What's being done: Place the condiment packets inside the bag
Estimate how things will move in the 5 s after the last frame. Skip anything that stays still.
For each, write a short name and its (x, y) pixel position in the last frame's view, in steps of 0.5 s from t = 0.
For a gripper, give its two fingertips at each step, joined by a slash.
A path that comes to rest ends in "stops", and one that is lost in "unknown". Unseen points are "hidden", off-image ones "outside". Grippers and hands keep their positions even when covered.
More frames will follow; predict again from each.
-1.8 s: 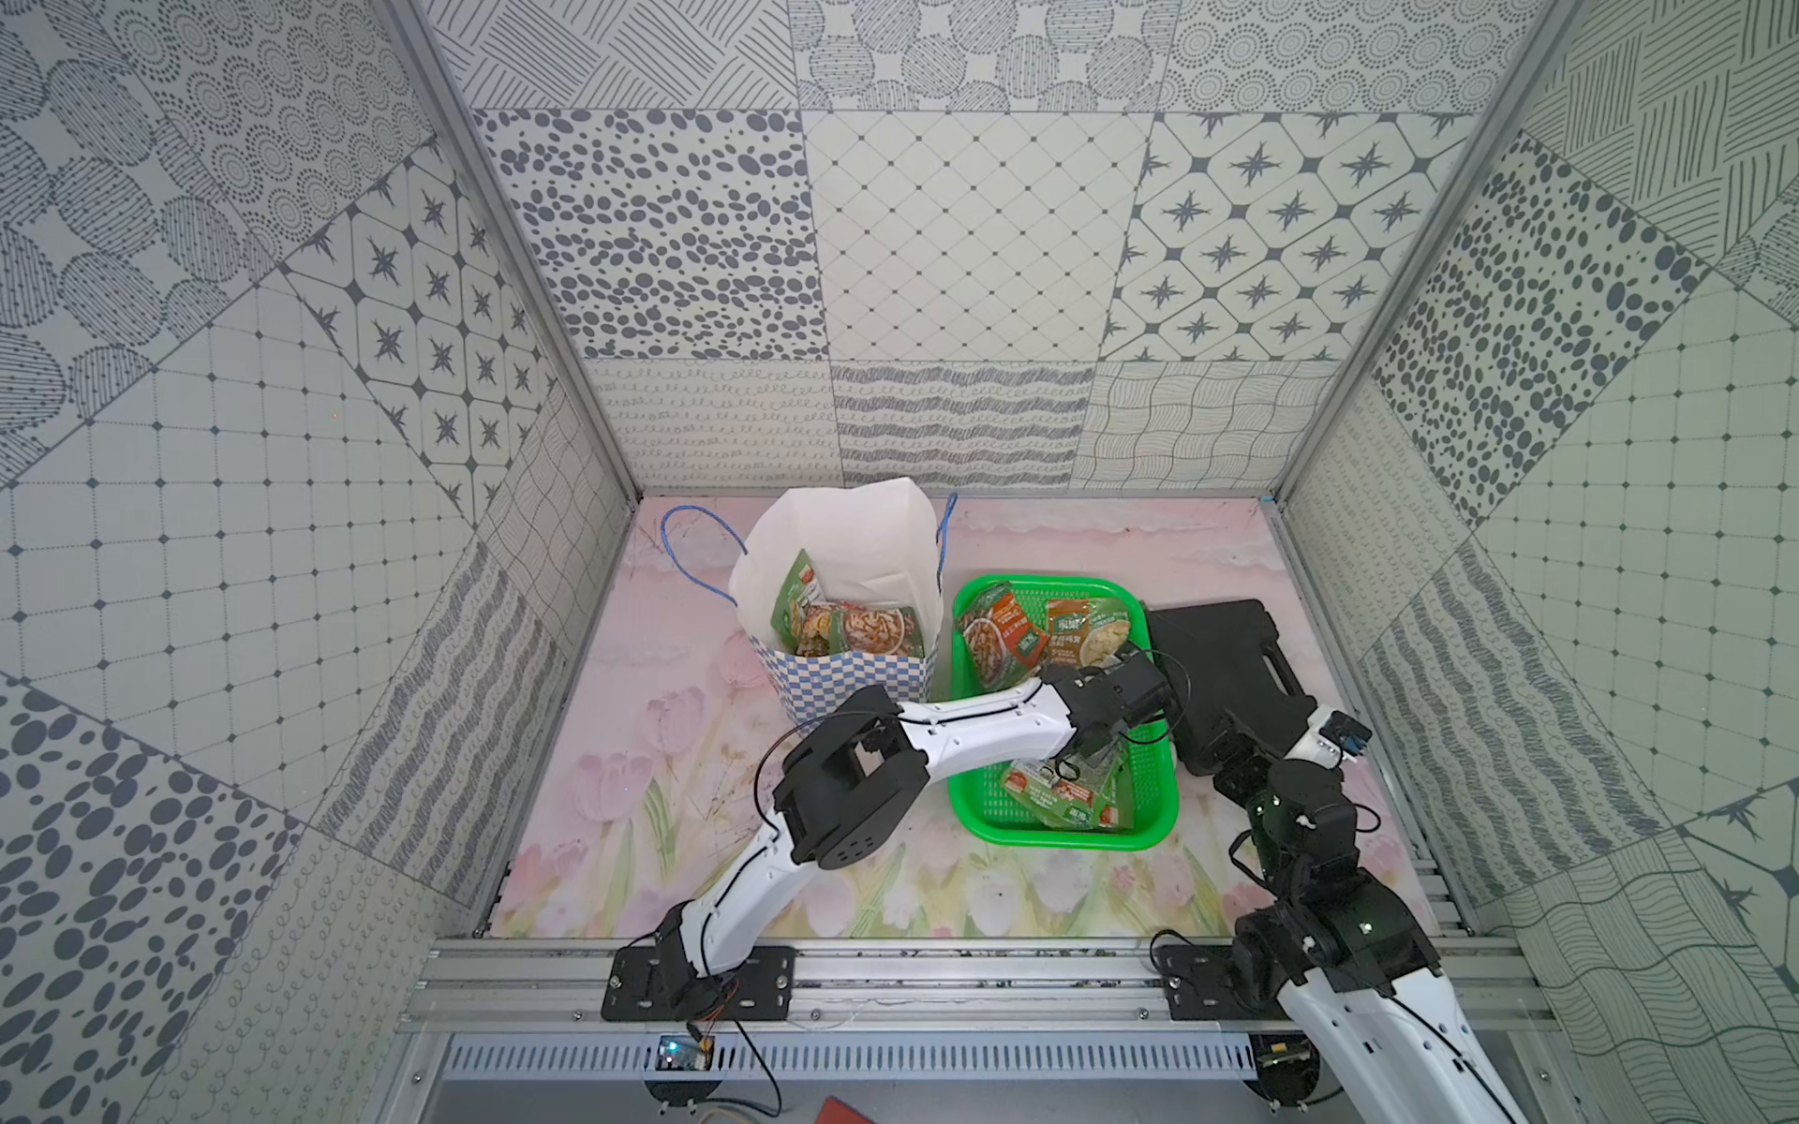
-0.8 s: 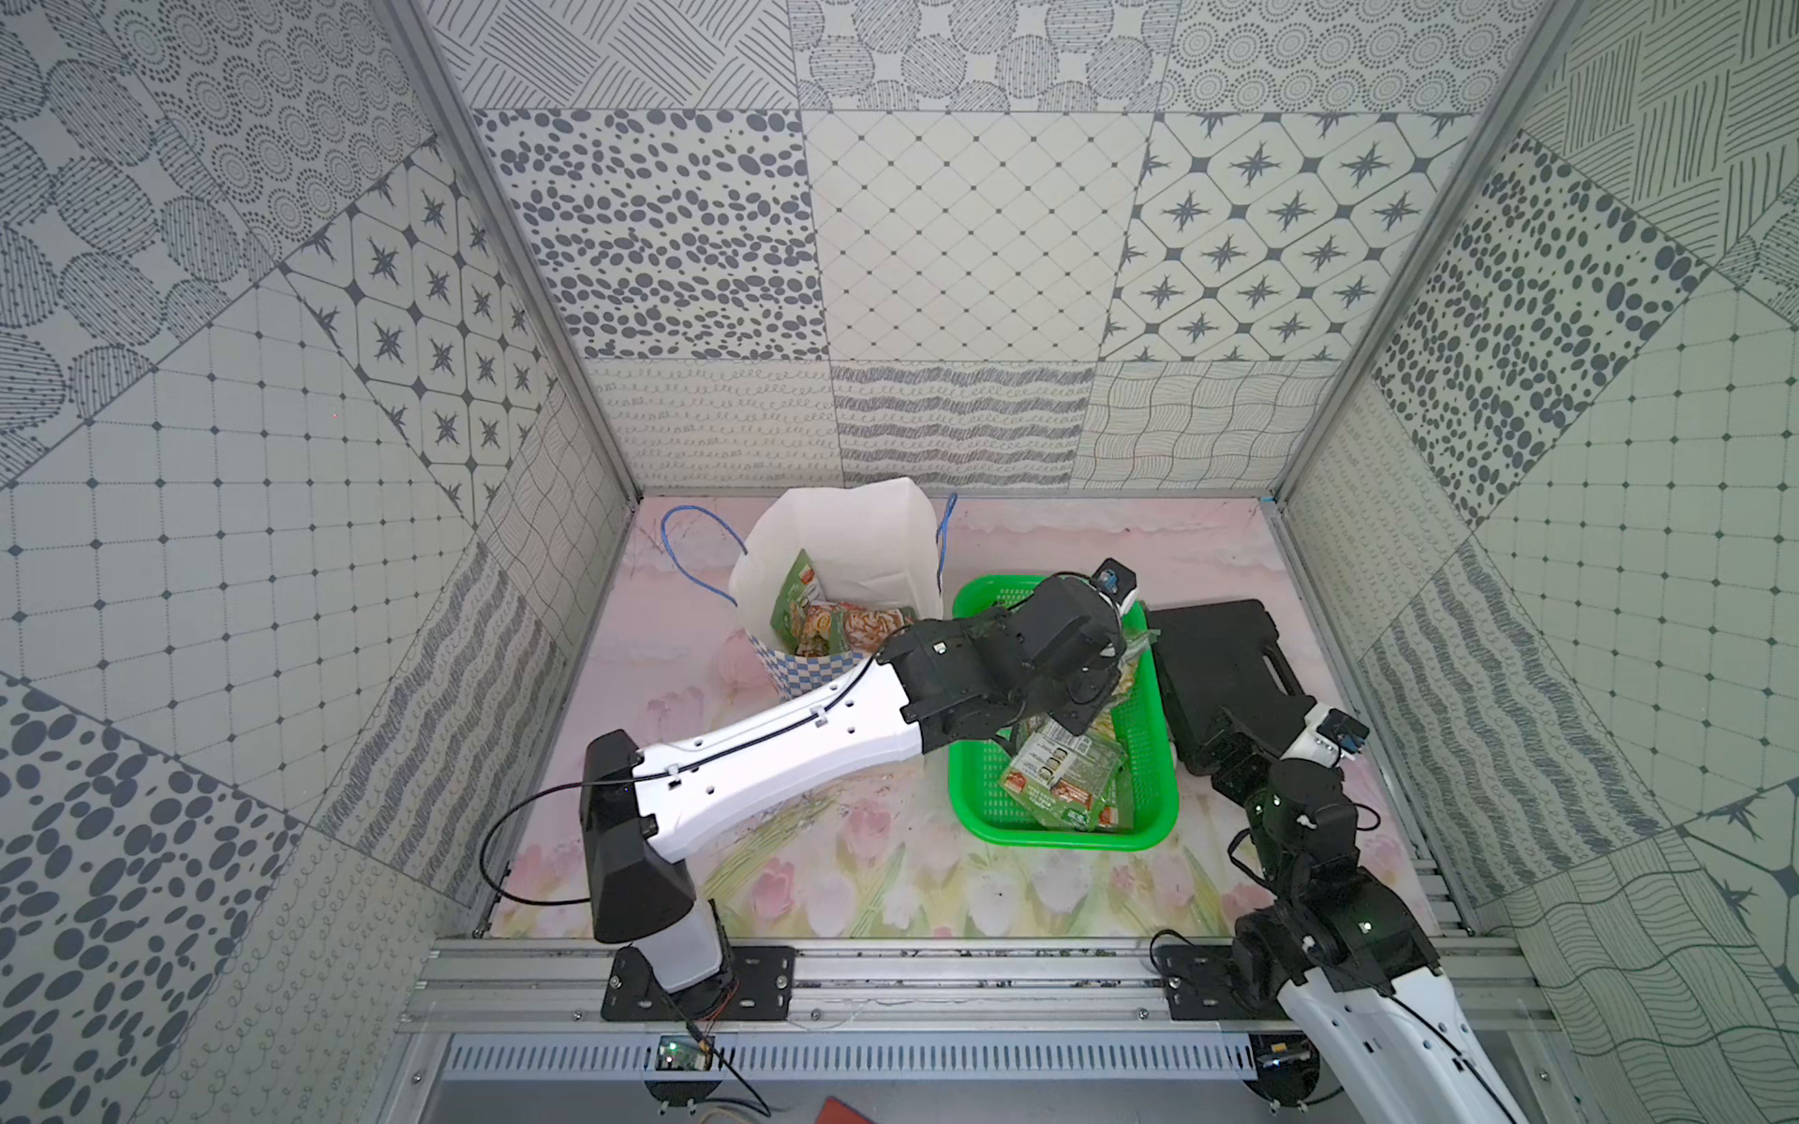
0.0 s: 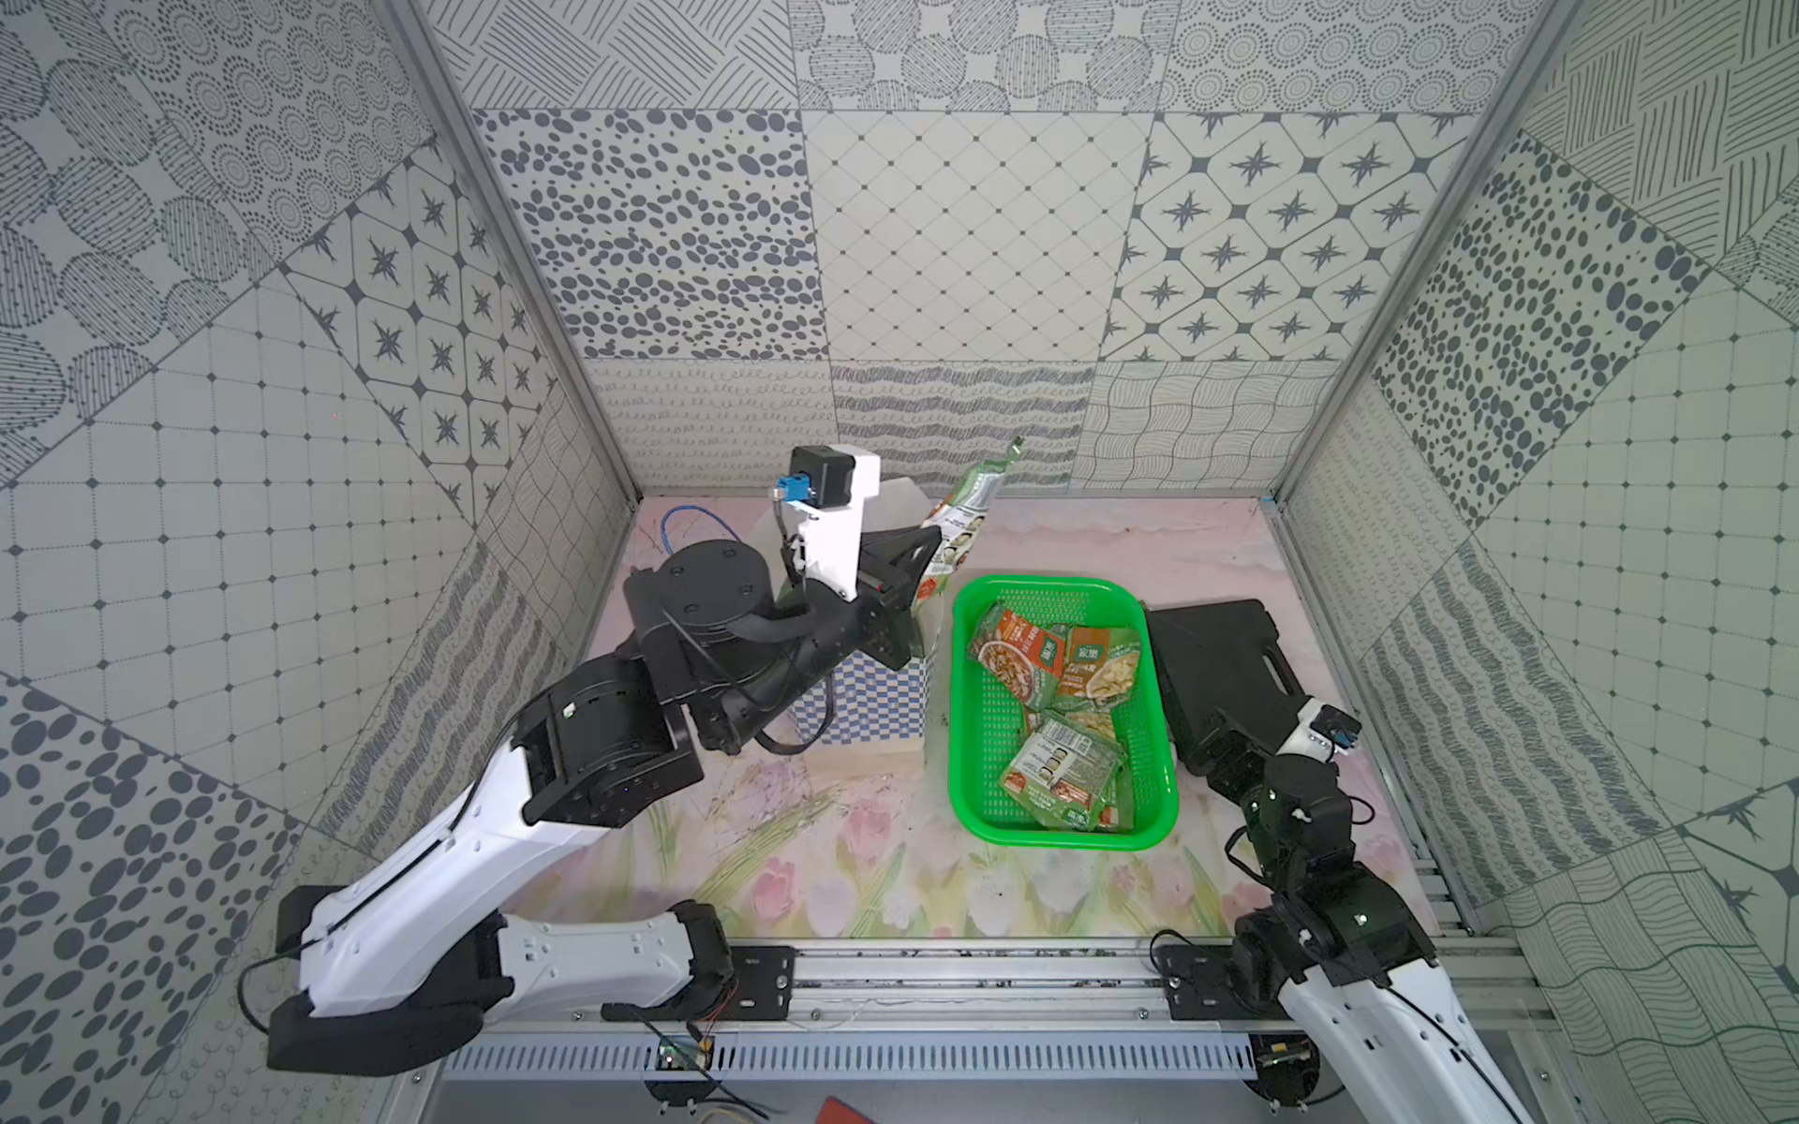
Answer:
green and white condiment packet: (961, 517) (840, 472) (877, 526) (901, 583) (910, 612) stops
orange and green condiment packet: (1096, 666) (1096, 666) (1096, 666) (1096, 666) (1096, 666) (1092, 660) (1089, 655) (1091, 655) (1095, 657) (1096, 648) (1096, 602)
robot's left gripper: (930, 533)/(933, 534) (827, 487)/(830, 487) (843, 514)/(845, 513) (860, 577)/(913, 542) (816, 609)/(874, 599) (793, 613)/(856, 612) stops
robot's right gripper: (1213, 711)/(1275, 750) (1177, 710)/(1238, 740) (1139, 695)/(1200, 715) (1070, 676)/(1136, 687) (1079, 665)/(1140, 682) (1088, 671)/(1128, 687) (1087, 639)/(1117, 648) (1078, 640)/(1123, 652) (1073, 668)/(1124, 694) (1082, 658)/(1113, 679) (1102, 634)/(1107, 637)

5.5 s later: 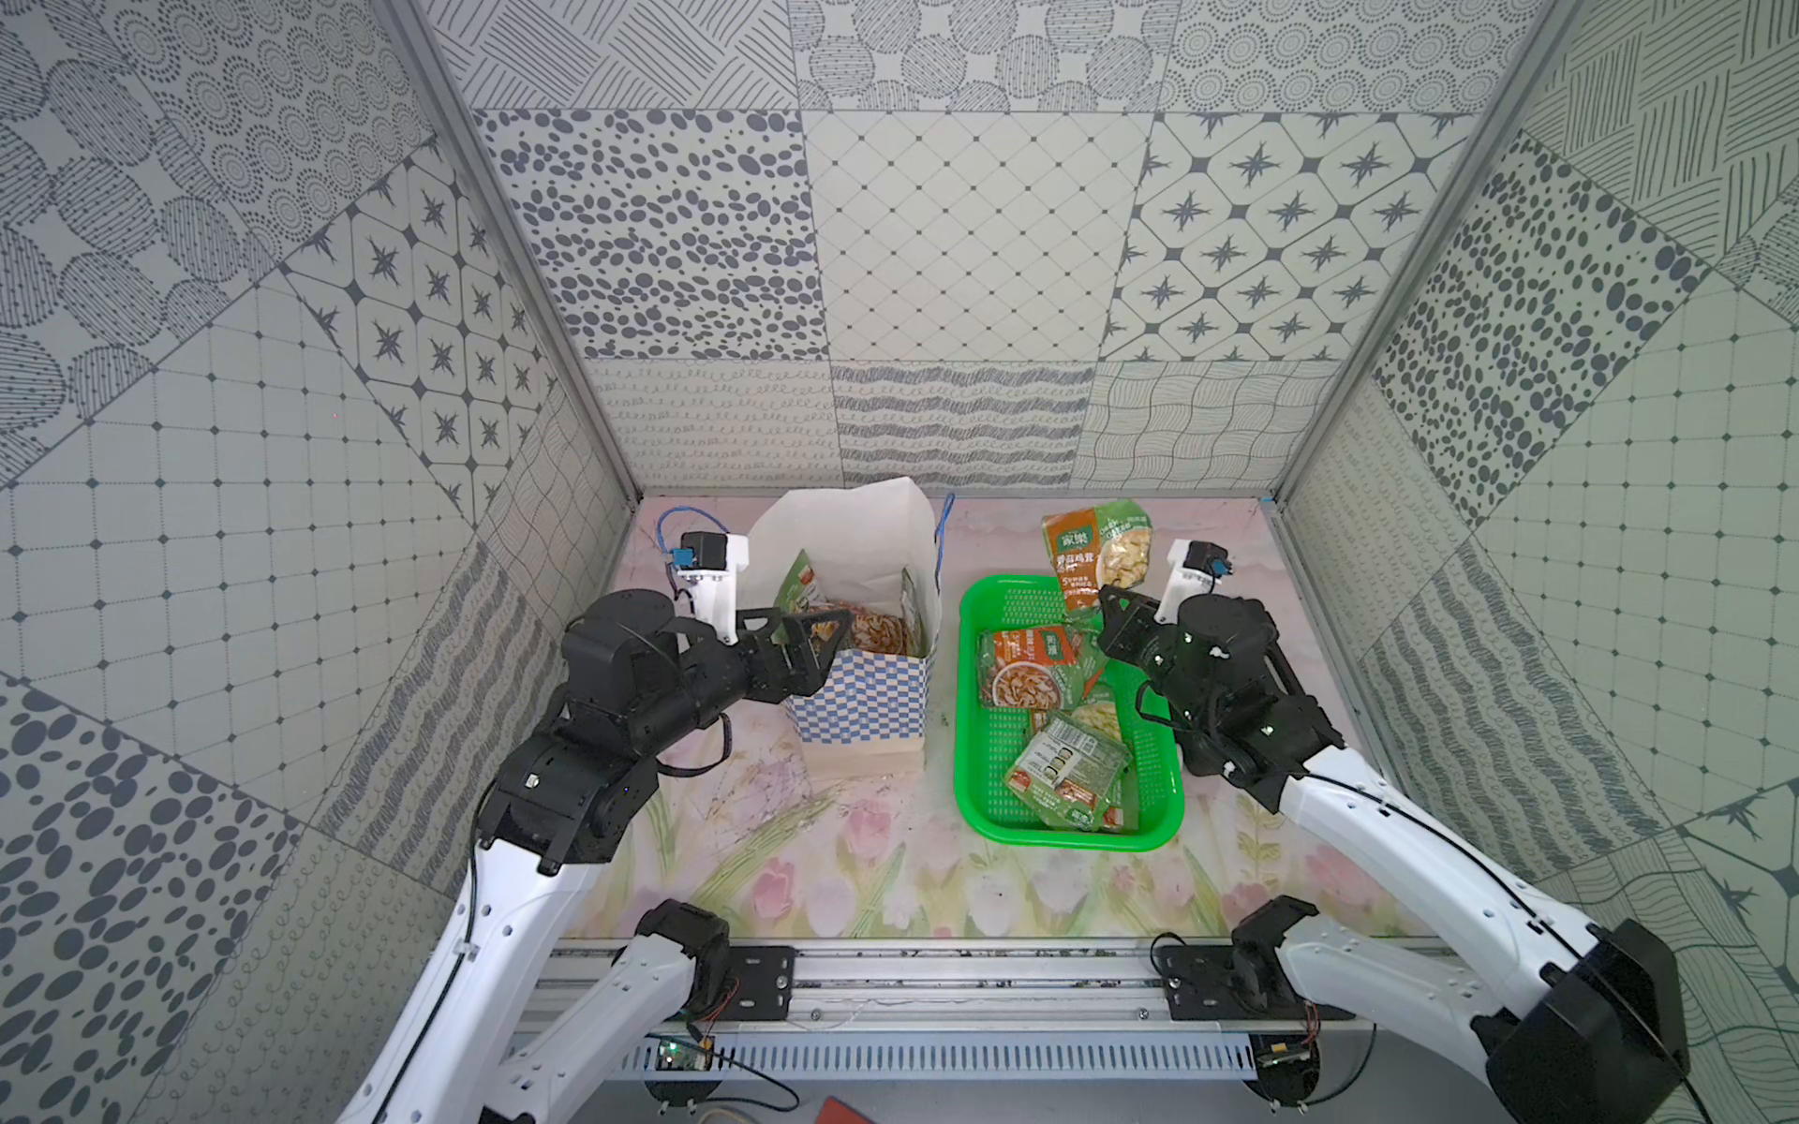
orange and green condiment packet: (1096, 556) (985, 556) (860, 577) (854, 597) (877, 615) stops
robot's left gripper: (782, 613)/(847, 616) (776, 612)/(842, 616) (758, 615)/(824, 625) (757, 609)/(823, 619) (774, 604)/(839, 613) (814, 600)/(872, 607) stops
robot's right gripper: (1102, 589)/(1106, 591) (1018, 554)/(1024, 552) (880, 579)/(886, 575) (879, 610)/(918, 582) (984, 634)/(1032, 612) (1055, 626)/(1116, 624) (1058, 642)/(1119, 656) (1049, 635)/(1105, 648) (1032, 641)/(1071, 645) (1023, 646)/(1051, 648) (1025, 658)/(1039, 659)

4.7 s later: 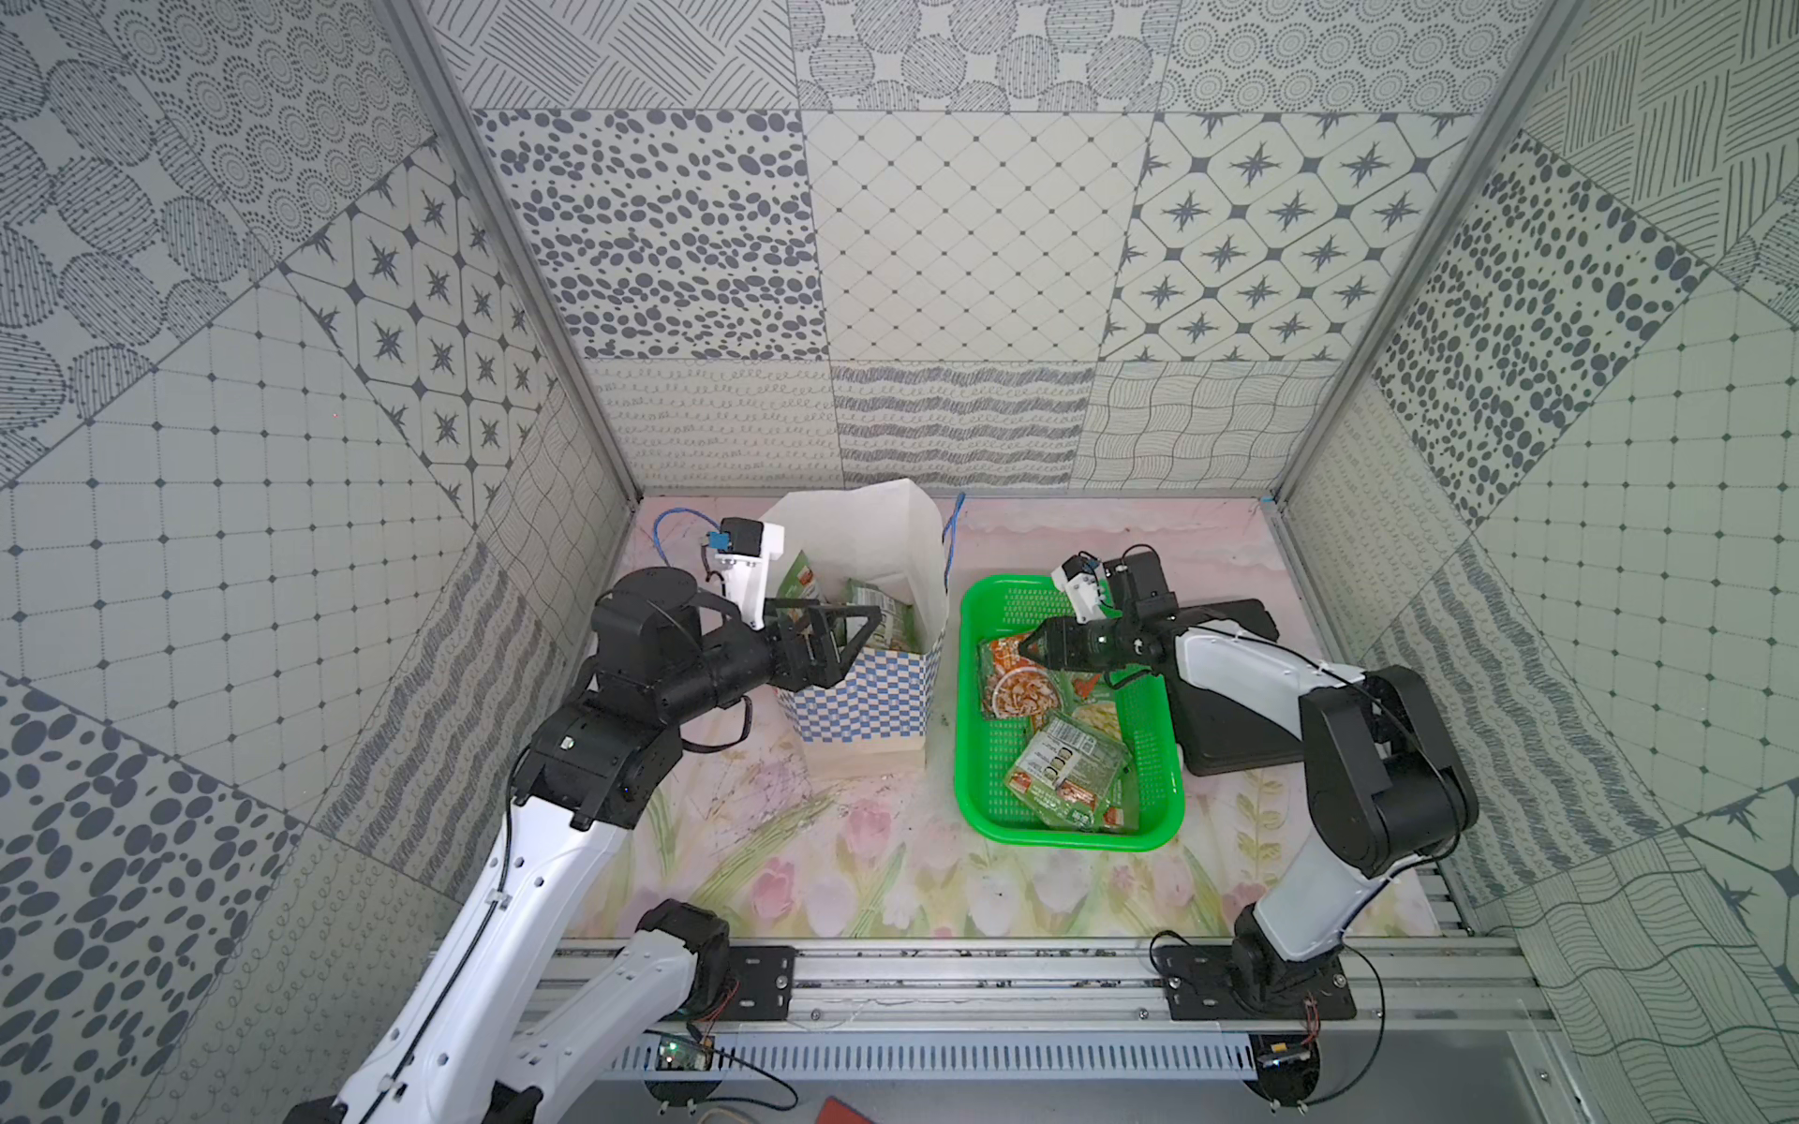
red-orange condiment packet: (1029, 677) (1029, 672) (1065, 629) (1061, 599) (1008, 552) (907, 520) (853, 535) (844, 600) (869, 618) stops
robot's left gripper: (821, 605)/(877, 613) (820, 605)/(877, 613) (812, 608)/(869, 621) (804, 607)/(862, 621) (798, 610)/(856, 626) (790, 614)/(849, 631) (784, 612)/(843, 629) (784, 612)/(844, 629) (785, 612)/(845, 628) (791, 611)/(850, 624) (811, 606)/(868, 619)
robot's right gripper: (1019, 650)/(1041, 652) (1034, 659)/(1039, 659) (1068, 624)/(1069, 624) (1075, 590)/(1077, 589) (1037, 551)/(1039, 550) (911, 513)/(912, 512) (853, 520)/(855, 520) (824, 552)/(851, 538) (858, 554)/(912, 521) (1002, 606)/(1069, 573) (1115, 631)/(1190, 622)

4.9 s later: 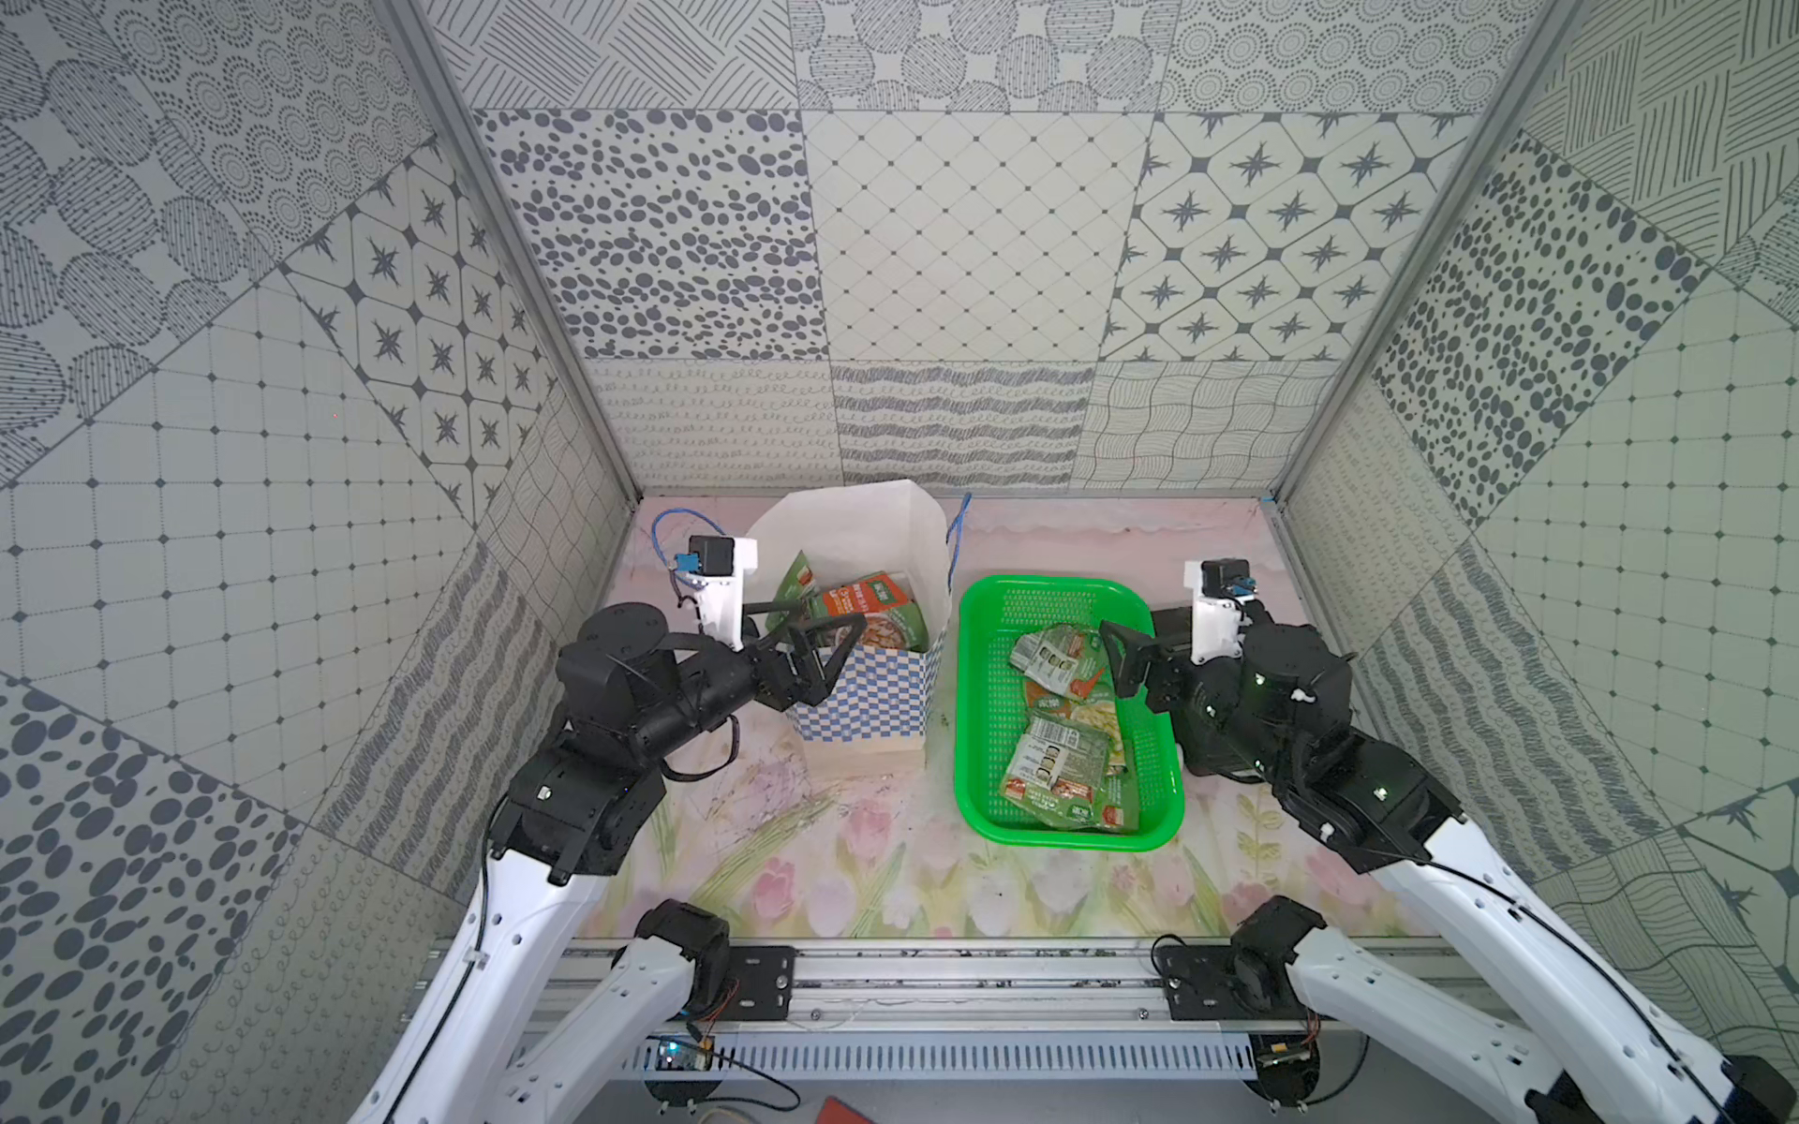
green packet with white label: (1054, 770) (1054, 770) (1054, 770) (1054, 770) (1054, 770) (1054, 771) (1057, 773) (1079, 773) (1096, 768) (1106, 740) (1053, 661)
robot's left gripper: (804, 605)/(862, 618) (876, 626)/(929, 653) (1002, 674)/(1066, 732) (1050, 717)/(1122, 775) (1043, 731)/(1113, 778) (1017, 748)/(1071, 775) (1025, 753)/(1069, 766) (1061, 751)/(1090, 757) (1090, 756)/(1110, 758) (1112, 743)/(1116, 744) (1054, 668)/(1058, 670)
robot's right gripper: (1105, 625)/(1178, 613) (1171, 624)/(1251, 632) (1209, 626)/(1290, 646) (1222, 628)/(1302, 653) (1223, 628)/(1303, 653) (1223, 628)/(1303, 653) (1224, 627)/(1303, 652) (1224, 627)/(1303, 652) (1224, 627)/(1303, 652) (1224, 626)/(1303, 652) (1206, 626)/(1284, 650)

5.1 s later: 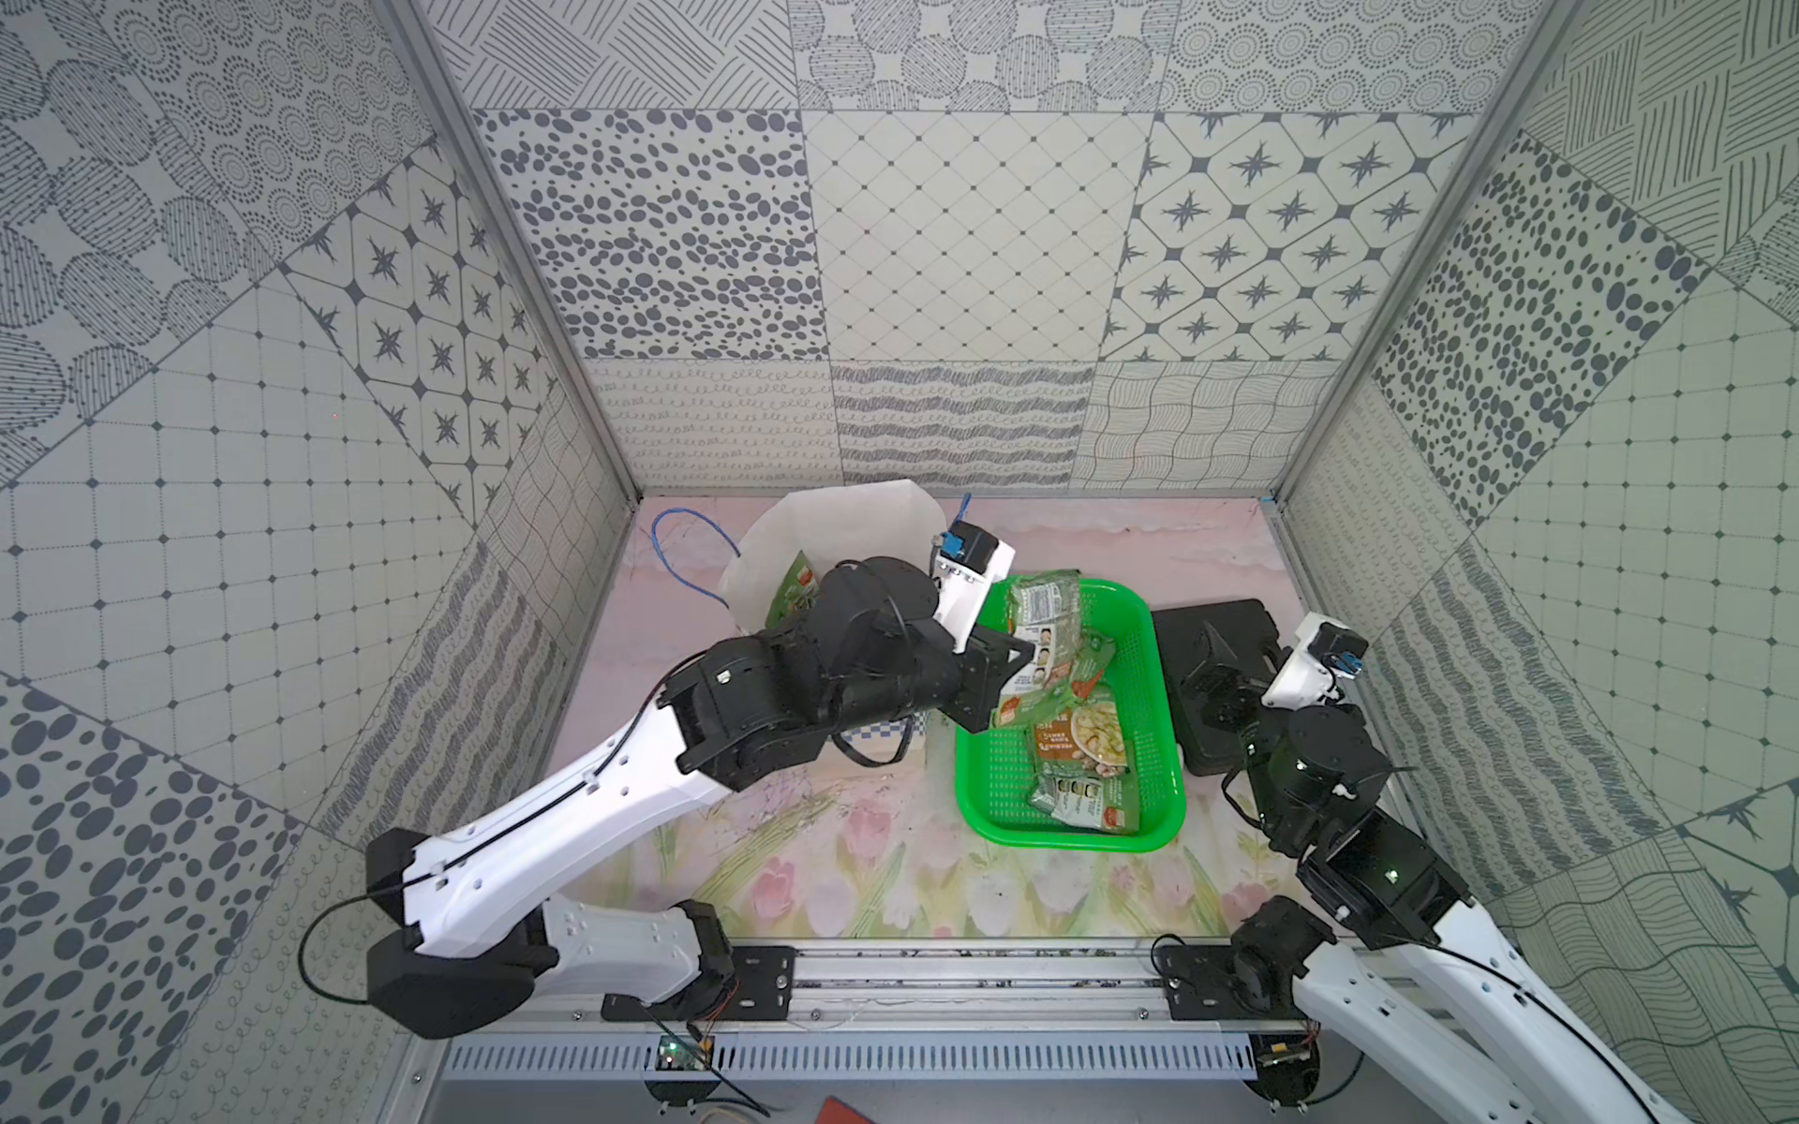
green packet with white label: (1040, 643) (899, 540) hidden hidden (826, 599) stops
small green condiment packet: (1060, 663) (1060, 663) (1060, 663) (1060, 663) (1060, 663) (1060, 663) (1060, 663) (1071, 655) (1102, 599) (1020, 597) (937, 595)
robot's left gripper: (1024, 649)/(1028, 652) (885, 559)/(890, 561) (822, 521)/(827, 522) (782, 581)/(850, 585) (785, 604)/(850, 613) (777, 595)/(841, 606) stops
robot's right gripper: (1201, 625)/(1280, 649) (1156, 632)/(1234, 647) (1123, 632)/(1198, 640) (1089, 644)/(1161, 645) (1047, 648)/(1108, 644) (1016, 649)/(1062, 646) (1010, 650)/(1046, 647) (1036, 631)/(1038, 631) (1088, 578)/(1091, 578) (1051, 504)/(1053, 503) (881, 553)/(883, 551)

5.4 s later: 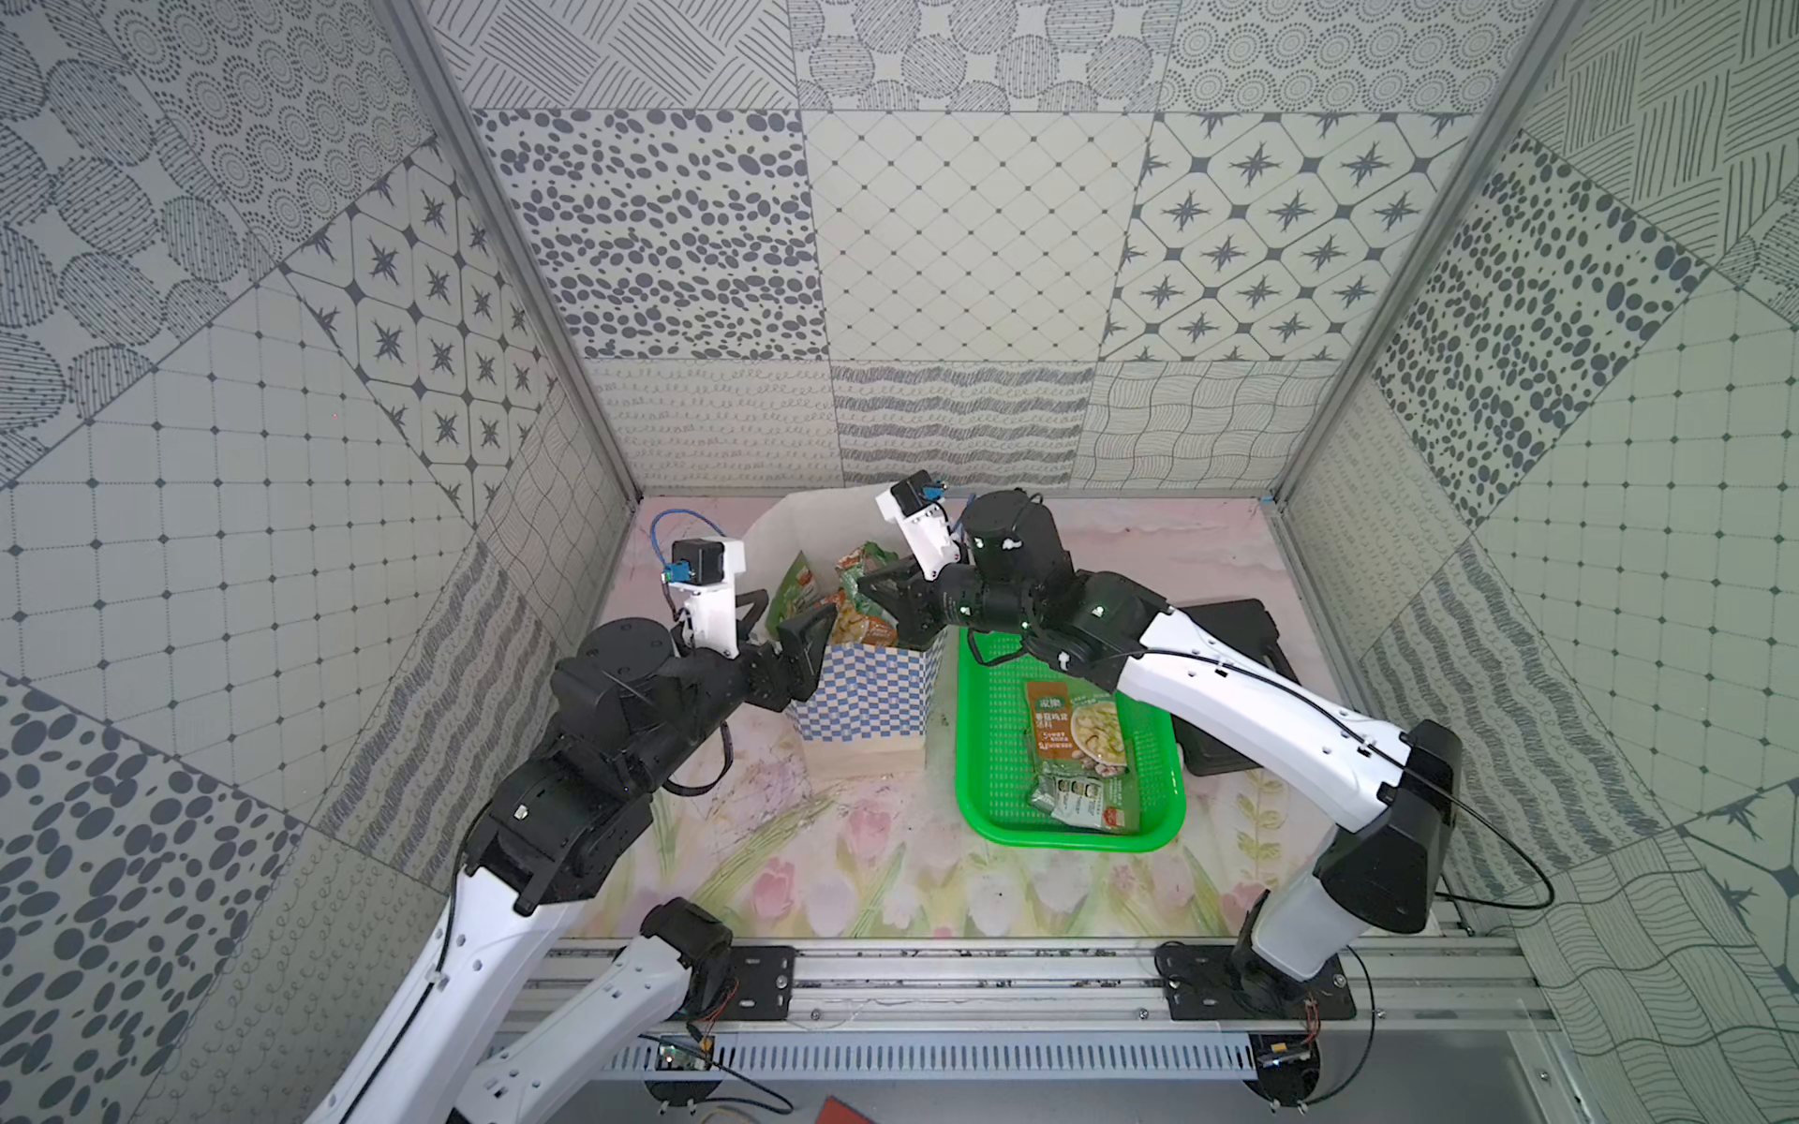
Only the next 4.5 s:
orange and green condiment packet: (1077, 731) (1077, 731) (1077, 731) (1077, 731) (1077, 731) (1077, 731) (1072, 712) (1068, 663) stops
green and white condiment packet: (1085, 798) (1085, 798) (1085, 798) (1085, 798) (1085, 798) (1085, 798) (1080, 778) (1077, 725) stops
robot's left gripper: (768, 595)/(833, 608) (772, 596)/(837, 610) (812, 599)/(874, 621) (831, 604)/(890, 631) (814, 613)/(874, 644) stops
robot's right gripper: (859, 585)/(861, 584) (855, 591)/(887, 572) (955, 608)/(994, 583) (1030, 656)/(1074, 640) (1043, 697)/(1090, 688) (1036, 739)/(1086, 732) (1035, 751)/(1084, 743) (1030, 688)/(1076, 686) (1029, 647)/(1080, 643) (1024, 653)/(1070, 646)

